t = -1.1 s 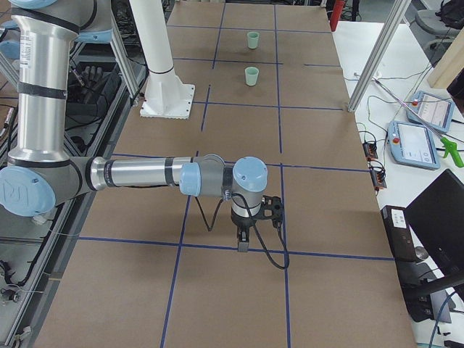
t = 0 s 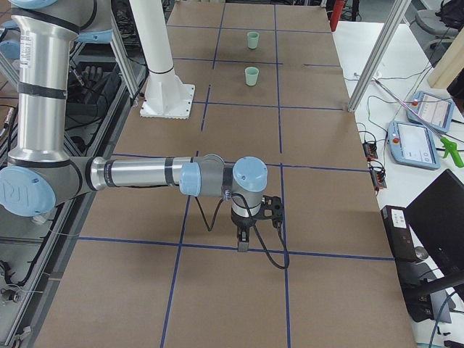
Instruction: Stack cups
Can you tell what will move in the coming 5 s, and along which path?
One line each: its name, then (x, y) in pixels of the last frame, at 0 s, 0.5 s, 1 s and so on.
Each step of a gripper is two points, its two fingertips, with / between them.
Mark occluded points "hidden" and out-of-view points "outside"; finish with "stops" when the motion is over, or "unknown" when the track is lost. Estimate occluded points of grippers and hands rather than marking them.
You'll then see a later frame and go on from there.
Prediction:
light green cup: (253, 40) (253, 40) (253, 40) (254, 39) (255, 39) (256, 41) (258, 47) (258, 54) (254, 61) (253, 64) (252, 66)
right gripper: outside outside (257, 30)/(257, 27) (256, 32)/(256, 29) (256, 33)/(256, 31) (256, 36)/(256, 35) (257, 42)/(258, 40) (256, 48)/(258, 46) (252, 55)/(254, 54) stops

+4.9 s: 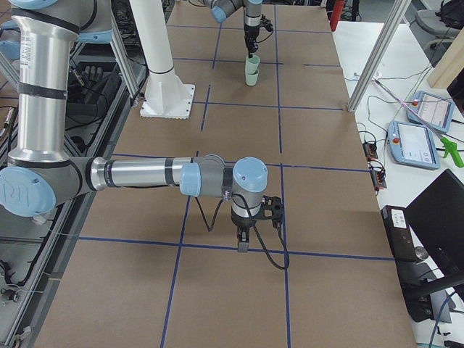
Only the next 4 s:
right gripper: (250, 59)/(252, 57) (253, 53)/(254, 51) (256, 47)/(256, 45) (257, 43)/(257, 41) outside outside outside outside outside

